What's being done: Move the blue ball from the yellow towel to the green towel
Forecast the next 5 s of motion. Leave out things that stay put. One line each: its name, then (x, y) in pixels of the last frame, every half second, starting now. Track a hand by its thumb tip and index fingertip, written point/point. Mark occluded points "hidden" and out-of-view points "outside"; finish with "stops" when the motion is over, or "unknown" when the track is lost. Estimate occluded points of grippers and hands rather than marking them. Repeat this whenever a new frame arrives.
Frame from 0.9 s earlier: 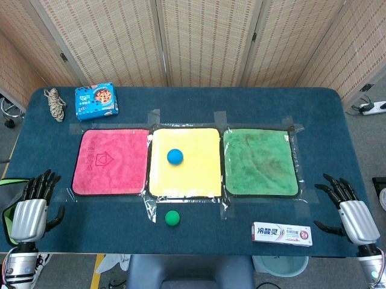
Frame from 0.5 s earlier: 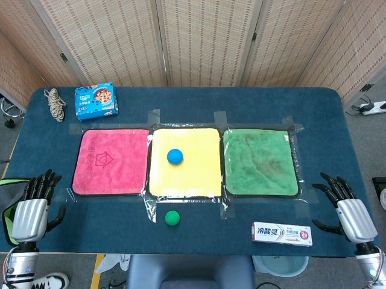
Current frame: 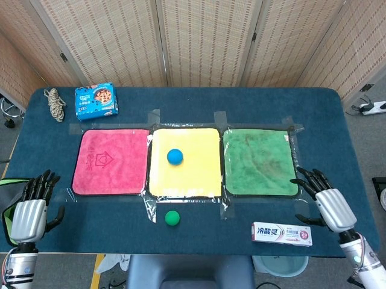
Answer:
blue ball: (175, 157) (175, 157) (175, 157) (175, 157) hidden hidden (182, 158) (187, 158) hidden hidden hidden
left robot hand: (63, 207)/(60, 176) (60, 208)/(56, 176) (57, 209)/(51, 179) (53, 210)/(46, 181) (49, 213)/(43, 184) (48, 214)/(42, 185) (48, 216)/(42, 186) (48, 215)/(42, 186) (46, 216)/(40, 188) stops
right robot hand: (296, 215)/(290, 181) (255, 195)/(242, 175) (215, 179)/(202, 171) (185, 172)/(174, 167) (176, 168)/(164, 163) (174, 166)/(164, 163) (181, 166)/(173, 163) (196, 166)/(187, 161) (189, 167)/(178, 162) (184, 167)/(174, 162) (188, 166)/(181, 164)

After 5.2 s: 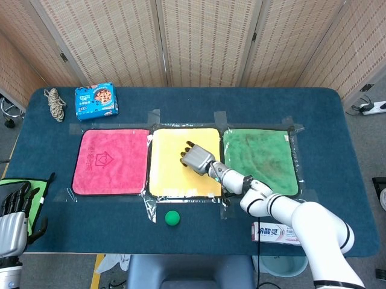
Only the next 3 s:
right robot hand: (190, 166)/(184, 165) (200, 167)/(195, 167) (212, 167)/(206, 165) (227, 169)/(220, 164) (220, 177)/(214, 176) (231, 182)/(224, 180) (243, 180)/(236, 176)

